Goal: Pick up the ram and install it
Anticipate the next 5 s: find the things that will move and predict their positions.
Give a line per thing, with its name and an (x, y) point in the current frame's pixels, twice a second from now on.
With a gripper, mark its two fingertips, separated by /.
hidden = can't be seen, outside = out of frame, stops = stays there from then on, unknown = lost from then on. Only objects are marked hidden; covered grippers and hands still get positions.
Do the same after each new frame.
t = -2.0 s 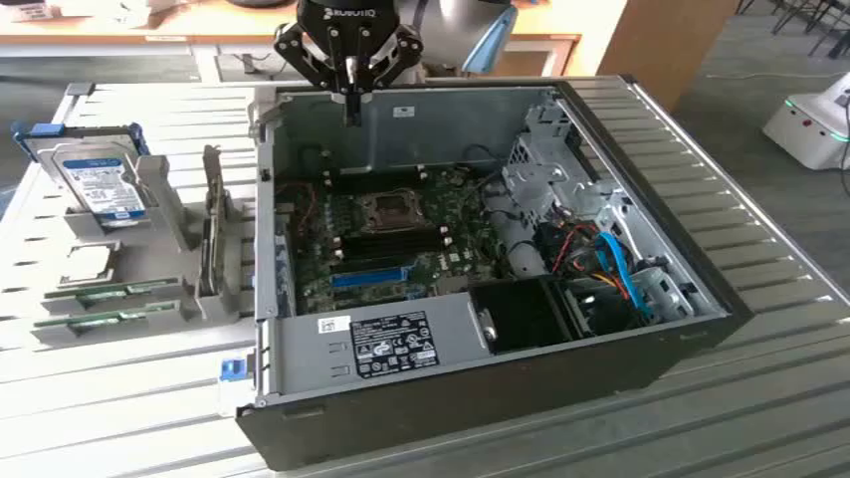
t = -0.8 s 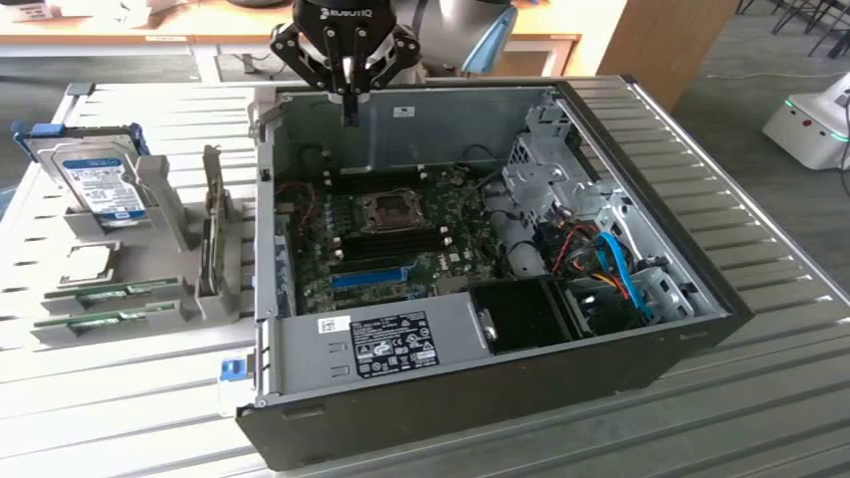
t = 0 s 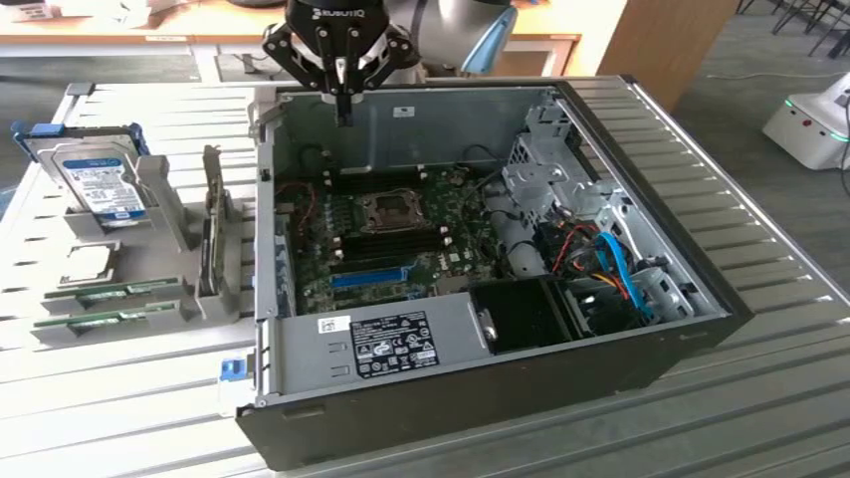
black Robotiq gripper: (341, 126)/(349, 126) (336, 126)/(344, 126) (331, 126)/(339, 126) (325, 127)/(333, 127) (317, 127)/(325, 127) (309, 127)/(317, 127) (300, 128)/(308, 128) (291, 129)/(299, 129) (282, 130)/(290, 130) (272, 131)/(280, 131) (262, 132)/(270, 132)

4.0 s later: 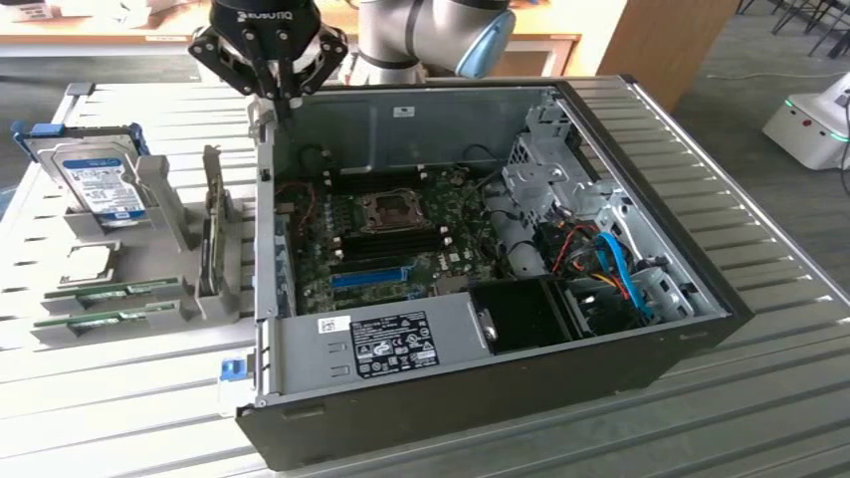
black Robotiq gripper: (282, 130)/(290, 130) (272, 131)/(280, 131) (262, 132)/(270, 132) (253, 133)/(261, 133) (243, 134)/(251, 134) (232, 135)/(240, 135) (220, 136)/(228, 136) (209, 137)/(217, 137) (197, 138)/(205, 138) (186, 139)/(194, 139) (175, 140)/(183, 140)

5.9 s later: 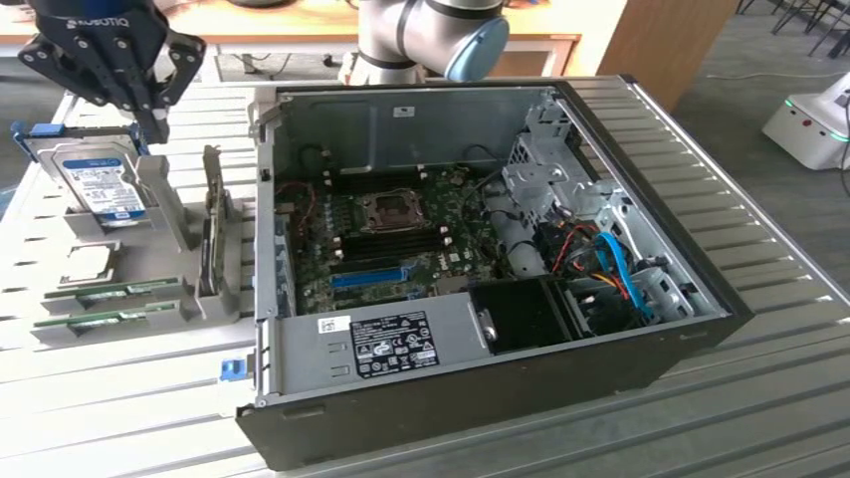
black Robotiq gripper: (153, 143)/(161, 143) (140, 145)/(148, 144) (127, 146)/(135, 146) (116, 147)/(124, 147) (102, 149)/(110, 148) (89, 151)/(97, 150) (76, 153)/(84, 151) (64, 154)/(72, 153) (53, 156)/(61, 155) (42, 157)/(50, 156) (37, 159)/(45, 157)

